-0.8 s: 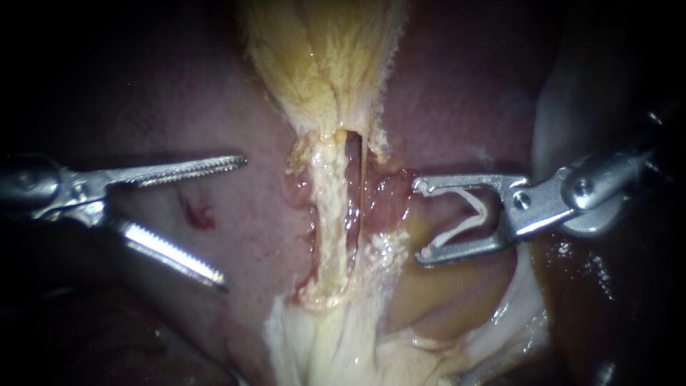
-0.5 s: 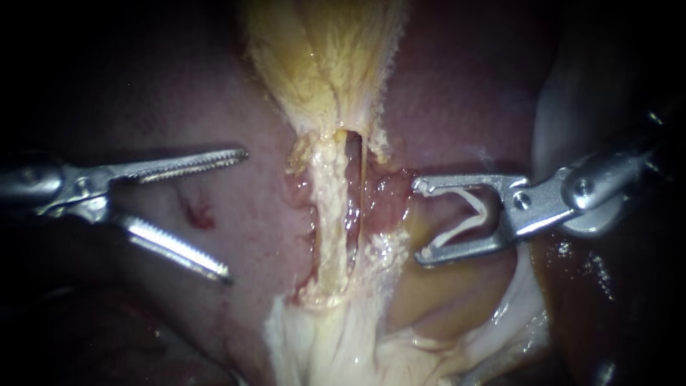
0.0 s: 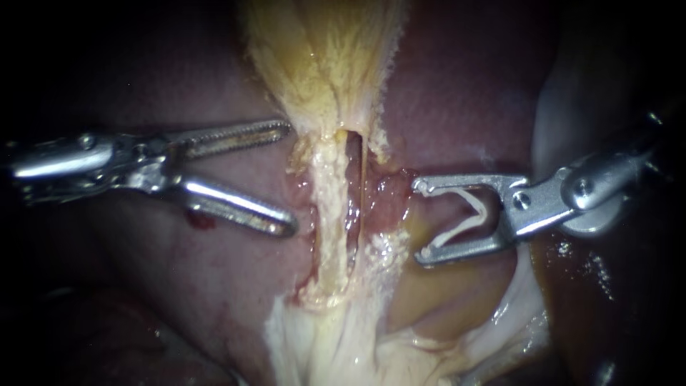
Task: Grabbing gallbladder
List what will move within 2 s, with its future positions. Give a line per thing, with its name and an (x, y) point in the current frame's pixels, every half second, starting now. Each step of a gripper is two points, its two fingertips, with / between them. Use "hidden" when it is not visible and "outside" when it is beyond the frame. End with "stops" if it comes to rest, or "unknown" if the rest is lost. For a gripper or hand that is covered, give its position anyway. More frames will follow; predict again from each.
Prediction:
left gripper: (290, 129)/(294, 228) (309, 132)/(317, 180) (283, 126)/(287, 162) (258, 120)/(256, 144) (242, 116)/(238, 133)

